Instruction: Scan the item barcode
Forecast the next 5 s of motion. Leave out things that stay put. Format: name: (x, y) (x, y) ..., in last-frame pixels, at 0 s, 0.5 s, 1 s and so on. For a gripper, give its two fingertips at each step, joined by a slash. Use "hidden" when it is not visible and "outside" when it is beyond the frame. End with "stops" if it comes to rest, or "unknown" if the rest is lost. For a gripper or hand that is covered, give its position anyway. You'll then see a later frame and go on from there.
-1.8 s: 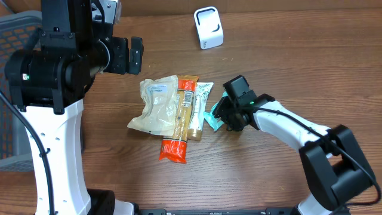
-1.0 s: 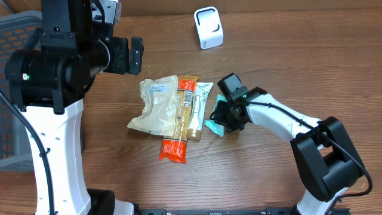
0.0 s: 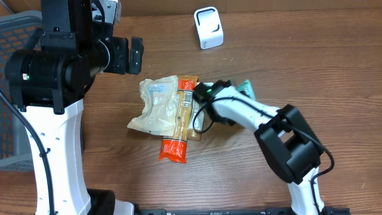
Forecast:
teal packet: (243, 99) (239, 107) (238, 109) (237, 109) (238, 110) (221, 113) (215, 98) (226, 118) stops
robot's right gripper: (250, 110)/(255, 105) (227, 128)/(238, 117) (218, 114)/(233, 103) (222, 113)/(234, 103) (236, 112)/(240, 108) (225, 118)/(225, 118) (214, 94)/(214, 94) (225, 113)/(228, 114) (243, 105)/(251, 107) (225, 106)/(225, 106) (225, 111)/(225, 111)

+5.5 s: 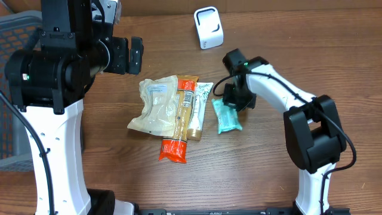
teal packet: (227, 115) (230, 112) (233, 109) (237, 99) (237, 99) (234, 99) (226, 97) (232, 82) (232, 81) (213, 51) (208, 15)
robot's right gripper: (233, 105)/(236, 106) (212, 103)/(218, 103) (221, 124)/(228, 124) (247, 109)/(254, 109) (250, 89)/(265, 91) (233, 99)/(243, 101) (231, 103)/(232, 103) (239, 84)/(239, 84) (246, 87)/(246, 87) (224, 57)/(224, 57) (217, 9)/(218, 9)

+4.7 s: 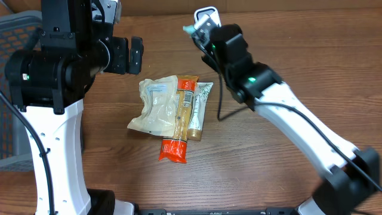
teal packet: (201, 29) (213, 6) (212, 15) (210, 22) (243, 33) (285, 61) (306, 96) (310, 105) stops
white tube with gold cap: (199, 110) (199, 110) (199, 110) (199, 110) (199, 110) (199, 110) (199, 110) (199, 110) (199, 110) (199, 110) (209, 112)
robot's right gripper: (217, 32)/(217, 32) (222, 10)/(222, 10) (217, 17)/(217, 17) (214, 20)/(214, 20) (248, 17)/(248, 17) (299, 75)/(299, 75) (311, 103)/(319, 114) (301, 75)/(324, 92) (218, 89)/(239, 93) (193, 99)/(212, 100) (197, 99)/(203, 100)

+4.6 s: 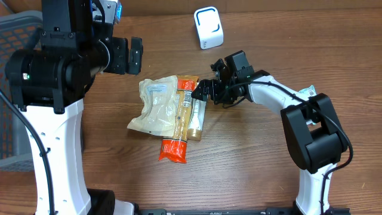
white tube with gold cap: (199, 110) (212, 113) (224, 115) (240, 117) (231, 122) (228, 123) (228, 123) (244, 111) (253, 103) (254, 102) (255, 106)
robot's right gripper: (192, 97)/(209, 98) (199, 99)/(201, 100) (214, 104)/(215, 104) (243, 101)/(244, 100) (207, 114)/(219, 109) (198, 116)/(213, 111) (204, 137)/(219, 132) (225, 131)/(242, 125) (232, 107)/(246, 105) (228, 77)/(242, 78) (223, 100)/(236, 103)

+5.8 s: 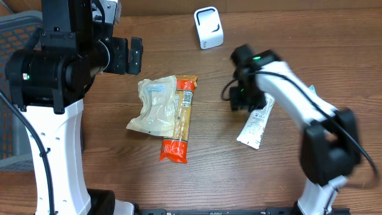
white tube with gold cap: (258, 118) (258, 118) (253, 117) (244, 116) (239, 116) (238, 116) (234, 116) (231, 110) (231, 100) (231, 91) (230, 48)
robot's right gripper: (235, 109)/(249, 108) (274, 108)/(289, 113) (270, 106)/(279, 108) (255, 102)/(264, 103) (243, 108)/(257, 108) (232, 123)/(245, 115) (232, 128)/(239, 125) (233, 125)/(233, 125) (232, 106)/(232, 106) (233, 104)/(233, 104) (246, 44)/(246, 44)

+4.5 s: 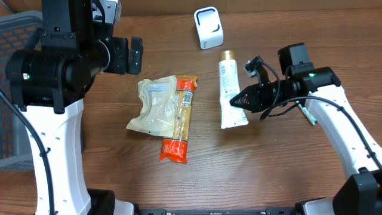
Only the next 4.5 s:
white tube with gold cap: (231, 91) (230, 48) (230, 6) (227, 13) (224, 20) (219, 24) (214, 26) (253, 46) (289, 80) (294, 99)
robot's right gripper: (233, 104)/(233, 104) (246, 44)/(246, 44) (235, 24)/(235, 24) (235, 28)/(235, 28) (234, 29)/(234, 29) (229, 30)/(229, 30) (223, 49)/(223, 49) (258, 67)/(258, 67) (291, 94)/(291, 94) (291, 100)/(309, 115)

